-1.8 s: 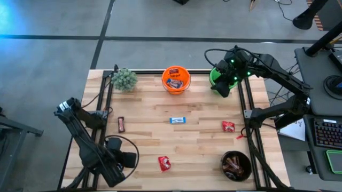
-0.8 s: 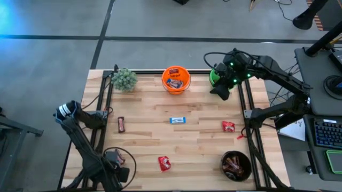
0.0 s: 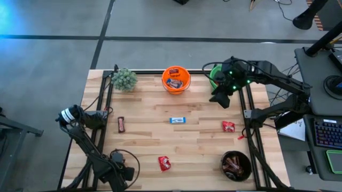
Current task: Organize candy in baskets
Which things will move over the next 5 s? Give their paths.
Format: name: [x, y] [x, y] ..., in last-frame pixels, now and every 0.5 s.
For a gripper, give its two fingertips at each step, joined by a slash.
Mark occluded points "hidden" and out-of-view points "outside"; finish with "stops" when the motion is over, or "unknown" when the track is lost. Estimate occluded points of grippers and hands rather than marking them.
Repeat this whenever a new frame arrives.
blue and white candy bar: hidden hidden hidden hidden [121, 159] [131, 145] [136, 119] [139, 91] [147, 74] [159, 65] [169, 59]
robot's left gripper: [114, 174]/[121, 175] [115, 173]/[122, 174] [117, 171]/[120, 172] [115, 177]/[115, 177] [120, 169]/[121, 170] [131, 149]/[132, 150] [144, 112]/[145, 112] [143, 88]/[143, 88] [147, 71]/[147, 71] [157, 55]/[158, 55] [172, 64]/[172, 65]
robot's right gripper: [210, 100]/[212, 95] [210, 102]/[211, 96] [210, 102]/[212, 96] [210, 102]/[212, 96] [210, 101]/[212, 96] [209, 100]/[211, 95] [209, 96]/[213, 91] [211, 90]/[215, 84] [214, 81]/[220, 75] [215, 75]/[220, 69] [216, 73]/[221, 67]

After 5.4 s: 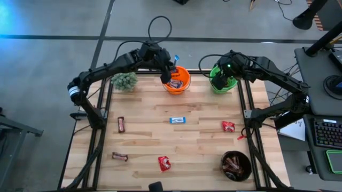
blue and white candy bar: [175, 62] [174, 83] stops
robot's left gripper: [175, 65]/[176, 67] [175, 64]/[177, 68] [175, 64]/[176, 67] [174, 63]/[174, 63] [172, 63]/[172, 64] [171, 65]/[171, 66] [169, 67]/[169, 68] [169, 68]/[169, 69] [166, 72]/[166, 72] [158, 79]/[158, 79] [158, 78]/[158, 79]
robot's right gripper: [216, 73]/[221, 67] [216, 73]/[221, 67] [216, 73]/[221, 67] [214, 77]/[219, 72] [214, 81]/[219, 76] [213, 81]/[218, 75] [208, 87]/[211, 83] [216, 91]/[219, 86] [223, 100]/[226, 94] [226, 110]/[230, 104] [226, 120]/[229, 114]

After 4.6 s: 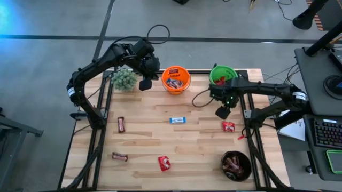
red candy packet: [228, 126] [228, 126] [228, 126] [228, 126] [229, 127] [227, 125] [213, 118] [204, 101] [204, 95] [214, 82] [221, 79]
robot's left gripper: [158, 79]/[158, 79] [158, 78]/[158, 79] [158, 78]/[158, 79] [158, 78]/[158, 79] [158, 78]/[158, 79] [158, 78]/[158, 79] [160, 77]/[160, 78] [170, 74]/[170, 74] [172, 73]/[172, 73] stops
robot's right gripper: [226, 112]/[230, 106] [226, 122]/[229, 117] [228, 128]/[230, 122] [227, 129]/[230, 123] [228, 130]/[231, 125] [228, 129]/[228, 129] [214, 123]/[214, 123] [202, 104]/[202, 104] [202, 98]/[202, 98] [217, 79]/[217, 79] [227, 73]/[227, 73]

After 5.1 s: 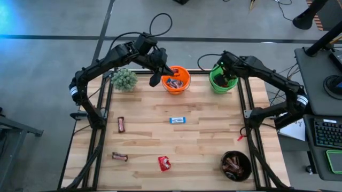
robot's left gripper: [173, 74]/[173, 74] [174, 73]/[173, 74] [167, 76]/[167, 79] [158, 83]/[159, 86] [161, 87]/[162, 91] [164, 90]/[165, 93] [163, 90]/[164, 96] [170, 100]/[170, 106] [173, 112]/[173, 117] [176, 114]/[177, 119] [176, 116]/[177, 121]
robot's right gripper: [228, 73]/[228, 73] [225, 73]/[228, 71] [223, 72]/[227, 69] [221, 70]/[225, 66] [220, 69]/[225, 66] [220, 69]/[225, 66] [220, 69]/[224, 65] [220, 69]/[224, 65] [228, 68]/[233, 64] [234, 67]/[238, 64] [234, 67]/[239, 64]

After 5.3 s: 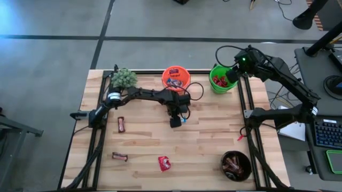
blue and white candy bar: [177, 121] [177, 121] [176, 117] [178, 105] [175, 88] [175, 76] [175, 84] stops
robot's left gripper: [175, 116]/[176, 122] [174, 119]/[175, 119] [173, 116]/[173, 116] [177, 104]/[177, 104] [173, 87]/[173, 87] [173, 77]/[173, 77] [171, 74]/[172, 78] [165, 76]/[166, 80] [160, 72]/[161, 76] [155, 68]/[156, 73] [154, 67]/[155, 72]
robot's right gripper: [234, 67]/[239, 64] [234, 67]/[239, 64] [234, 67]/[239, 64] [234, 68]/[239, 65] [234, 69]/[239, 65] [234, 69]/[239, 65] [233, 69]/[237, 65] [222, 79]/[225, 75] [210, 87]/[212, 83] [196, 100]/[197, 96] [185, 114]/[187, 110]

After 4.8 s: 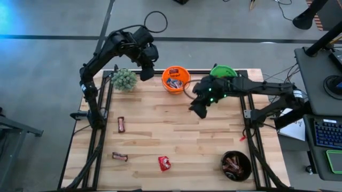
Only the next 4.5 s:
robot's right gripper: [190, 108]/[191, 104] [179, 121]/[181, 118] [174, 136]/[176, 132] [169, 146]/[172, 143] [164, 153]/[168, 151] [166, 158]/[169, 156] [167, 161]/[170, 158] [167, 162]/[170, 158] [165, 159]/[169, 155] [164, 159]/[168, 156]

